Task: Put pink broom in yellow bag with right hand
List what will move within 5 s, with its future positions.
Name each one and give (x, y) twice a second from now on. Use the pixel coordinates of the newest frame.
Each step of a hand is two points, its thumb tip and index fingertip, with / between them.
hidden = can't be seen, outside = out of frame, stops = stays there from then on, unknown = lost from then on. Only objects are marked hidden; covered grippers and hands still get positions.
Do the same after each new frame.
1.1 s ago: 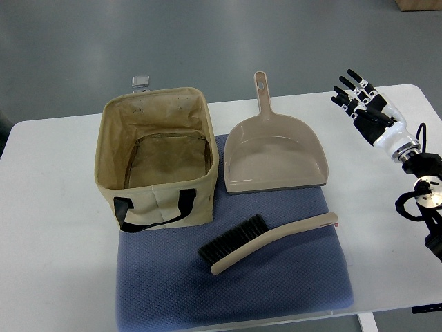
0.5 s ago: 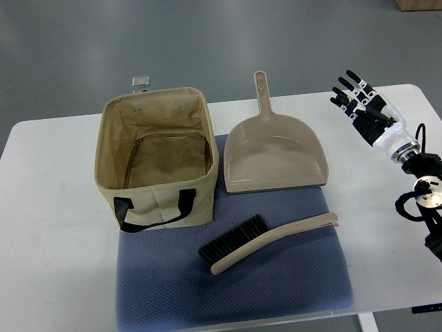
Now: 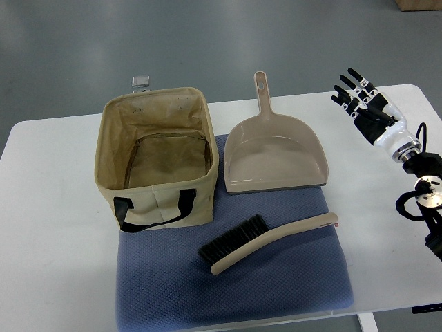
pink hand broom with black bristles: (260, 240) (260, 240) (260, 240) (260, 240) (260, 240) (260, 240) (260, 240) (260, 240) (260, 240) (259, 240) (263, 195)
white and black robot hand: (358, 110)/(349, 70) (363, 109)/(353, 68) (363, 111)/(351, 68) (360, 114)/(345, 70) (331, 140)/(314, 90) (298, 188)/(273, 136) (295, 231)/(256, 189) (297, 242)/(262, 212) (294, 237)/(272, 223) (292, 233)/(276, 223) (299, 185)/(284, 175)

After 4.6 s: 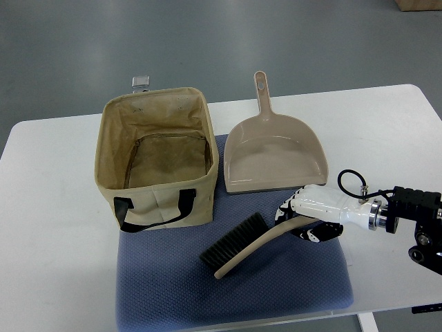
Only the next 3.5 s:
pink hand broom with black bristles: (258, 240) (265, 183) (271, 126) (249, 91) (202, 110) (180, 140) (166, 142) (165, 142)
white and black robot hand: (291, 232)/(276, 222) (301, 172)/(287, 163) (311, 113)/(297, 104) (290, 75)/(277, 66) (251, 85)/(230, 57) (264, 97)/(245, 36) (303, 87)/(307, 26) (337, 104)/(332, 52)

